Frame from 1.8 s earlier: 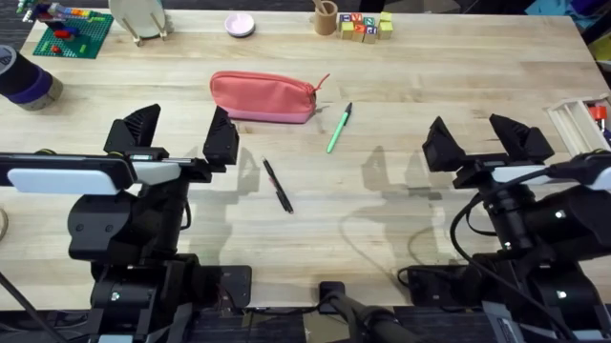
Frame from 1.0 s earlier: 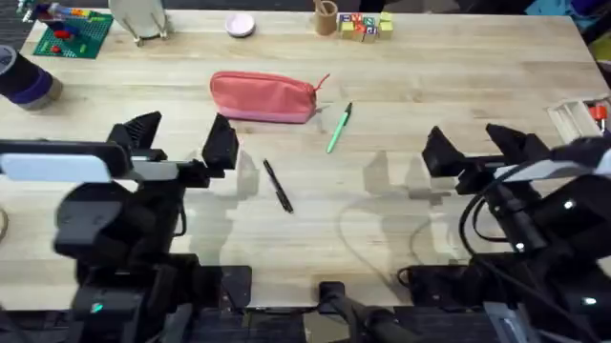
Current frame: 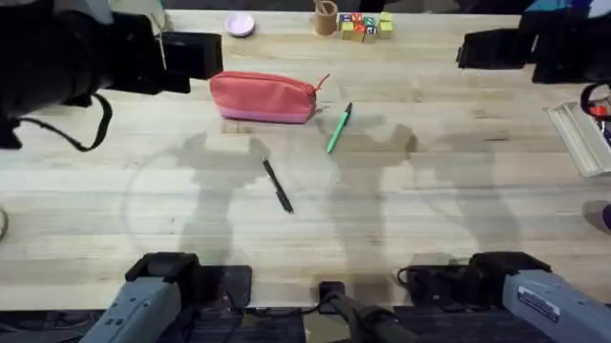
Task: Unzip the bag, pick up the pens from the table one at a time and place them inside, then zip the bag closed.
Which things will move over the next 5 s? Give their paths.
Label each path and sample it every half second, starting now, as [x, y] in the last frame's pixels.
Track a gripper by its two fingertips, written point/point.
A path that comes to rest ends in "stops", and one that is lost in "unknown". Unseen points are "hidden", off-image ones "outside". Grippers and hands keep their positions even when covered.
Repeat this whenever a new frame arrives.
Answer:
robot's left gripper: [133, 37]/[203, 45] [137, 38]/[206, 46] [142, 29]/[210, 53] [132, 15]/[186, 49] [154, 8]/[192, 53] [154, 9]/[192, 54] [166, 31]/[197, 67] [183, 42]/[208, 74] [195, 56]/[216, 83] [217, 62]/[234, 90] [219, 66]/[230, 85]

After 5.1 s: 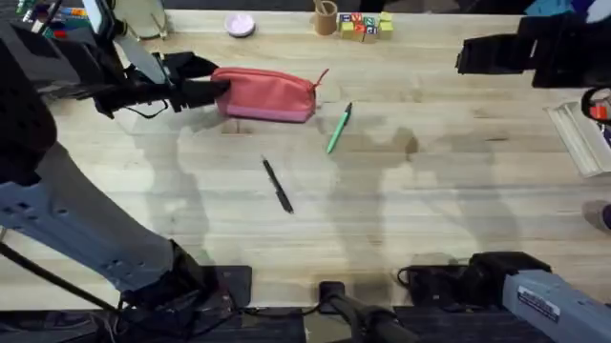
robot's right gripper: [464, 59]/[523, 58] [464, 59]/[523, 59] [465, 55]/[521, 62] [432, 55]/[478, 67] [346, 67]/[390, 65] [332, 73]/[375, 73] [332, 74]/[375, 73] [322, 80]/[362, 73] [308, 81]/[345, 75] [298, 83]/[333, 76] [291, 85]/[326, 78]

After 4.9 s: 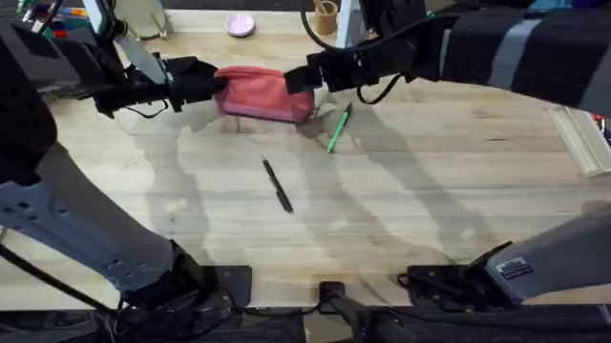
robot's right gripper: [292, 85]/[326, 78] [295, 86]/[322, 82] [304, 87]/[316, 85] [306, 86]/[313, 85] [310, 86]/[310, 86] [308, 84]/[308, 84] [306, 60]/[306, 60] [306, 59]/[307, 58] [292, 40]/[334, 37] [298, 10]/[344, 26] [296, 9]/[338, 37]

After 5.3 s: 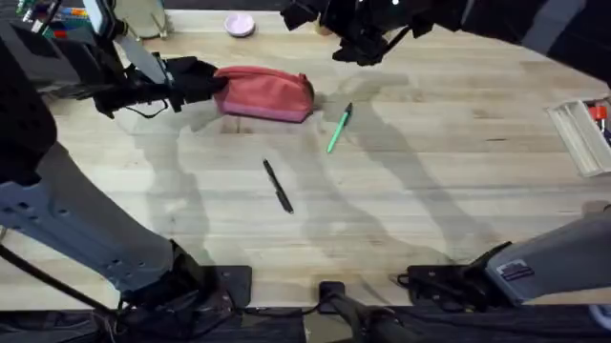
robot's right gripper: [295, 24]/[335, 51] [293, 46]/[331, 69] [283, 60]/[320, 80] [285, 65]/[318, 83] [293, 71]/[308, 79] [301, 75]/[301, 75] [301, 75]/[301, 75] [296, 64]/[296, 64] [270, 62]/[270, 62] [255, 61]/[255, 61] [242, 55]/[243, 56]

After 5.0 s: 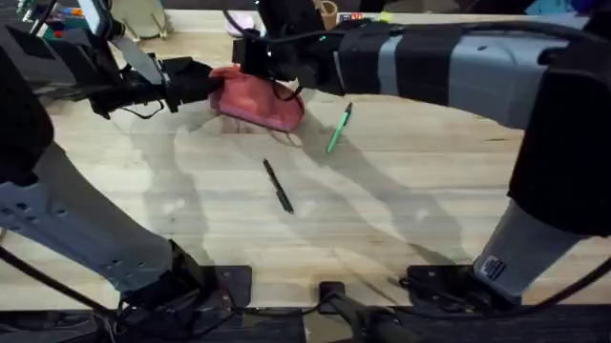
robot's left gripper: [221, 75]/[221, 75] [221, 75]/[221, 76] [221, 76]/[221, 76] [221, 76]/[221, 76] [222, 75]/[223, 75] [218, 68]/[227, 83] [216, 66]/[233, 92] [205, 54]/[226, 83] [149, 40]/[196, 63] [115, 57]/[172, 57] [116, 62]/[172, 61]
robot's right gripper: [244, 56]/[244, 56] [227, 53]/[227, 53] [210, 56]/[210, 56] [198, 61]/[207, 61] [209, 37]/[258, 36] [238, 30]/[291, 24] [242, 38]/[293, 29] [246, 47]/[296, 33] [254, 39]/[303, 22] [254, 41]/[303, 17] [248, 29]/outside

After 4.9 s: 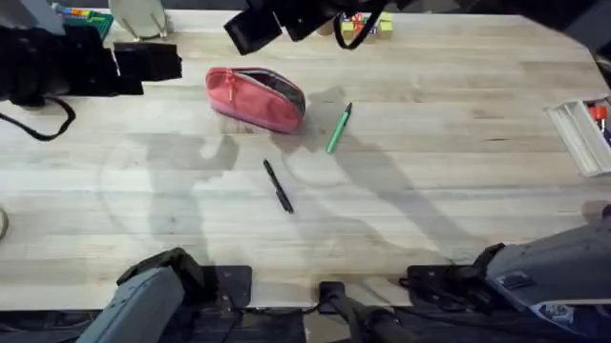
robot's left gripper: [116, 62]/[172, 61] [116, 63]/[172, 61] [124, 65]/[179, 71] [140, 67]/[191, 96] stops
robot's right gripper: [247, 31]/[295, 1] [266, 3]/[266, 3] [265, 35]/[265, 35] [260, 47]/[260, 47] [260, 49]/[260, 49] [261, 71]/[261, 71] [258, 80]/[258, 80] [257, 83]/[257, 83] [245, 105]/[273, 78] [246, 108]/[274, 81] [261, 85]/[298, 55]

